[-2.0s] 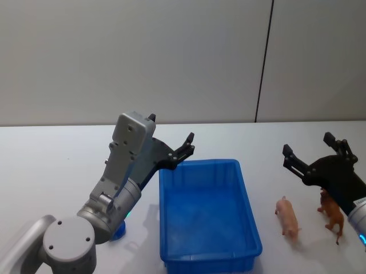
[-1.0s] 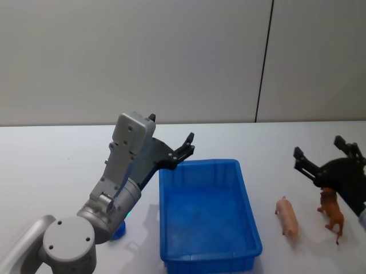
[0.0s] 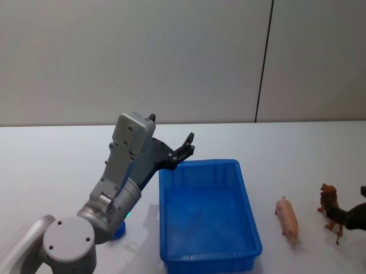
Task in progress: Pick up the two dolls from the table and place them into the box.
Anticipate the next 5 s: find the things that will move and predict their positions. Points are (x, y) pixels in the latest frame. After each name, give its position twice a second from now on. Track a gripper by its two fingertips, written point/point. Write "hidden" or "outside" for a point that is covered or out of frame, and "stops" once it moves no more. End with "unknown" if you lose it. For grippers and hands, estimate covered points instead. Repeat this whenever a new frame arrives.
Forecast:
brown toy lion: (332, 209) (332, 209) (332, 208) (329, 194) (316, 164) (279, 156) (235, 178) (208, 223) stops
robot's right gripper: (327, 204)/(361, 192) (318, 219)/(347, 208) (323, 220)/(339, 214) (325, 207)/(335, 203) (312, 180)/(322, 175) (278, 168)/(287, 162) (233, 189)/(242, 179) (217, 206)/(238, 182) (244, 202)/(271, 178) (277, 212)/(305, 191) (286, 233)/(313, 214)

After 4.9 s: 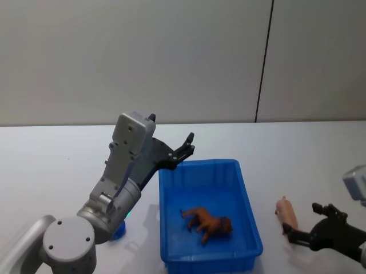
brown toy lion: (208, 224) (208, 224) (208, 224) (208, 224) (208, 224) (208, 224) (206, 221) (203, 220) (201, 221) stops
pink toy pig: (288, 219) (288, 219) (288, 213) (272, 201) (245, 185) (218, 169) (226, 206) (233, 226) stops
robot's left gripper: (154, 115)/(190, 134) (154, 115)/(190, 134) (154, 115)/(190, 134) (154, 115)/(190, 134) (154, 115)/(190, 134) (154, 115)/(190, 134) (154, 115)/(190, 134) (154, 115)/(190, 134) (154, 115)/(190, 134) (143, 121)/(180, 139) (111, 156)/(150, 170)
robot's right gripper: (286, 229)/(313, 210) (286, 239)/(308, 223) (292, 230)/(302, 224) (288, 213)/(296, 208) (266, 187)/(274, 181) (227, 182)/(234, 174) (204, 192)/(221, 173) (219, 193)/(244, 167) (257, 198)/(283, 174) (273, 201)/(300, 177) (278, 202)/(305, 179)

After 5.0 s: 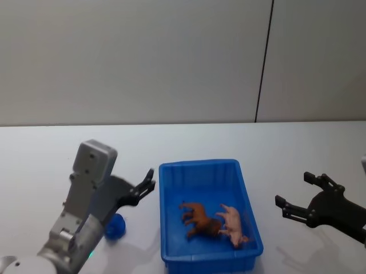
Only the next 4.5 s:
round blue toy: (114, 227) (114, 227) (114, 227) (114, 227) (114, 227) (112, 226) (117, 208) (139, 184) (168, 178) (179, 207)
robot's left gripper: (111, 156)/(150, 170) (98, 193)/(135, 206) (99, 210)/(134, 224) (97, 212)/(130, 224) (94, 214)/(126, 227) (101, 218)/(122, 226) (104, 211)/(120, 218) (130, 175)/(143, 182) (171, 155)/(188, 166) (180, 144)/(211, 164)

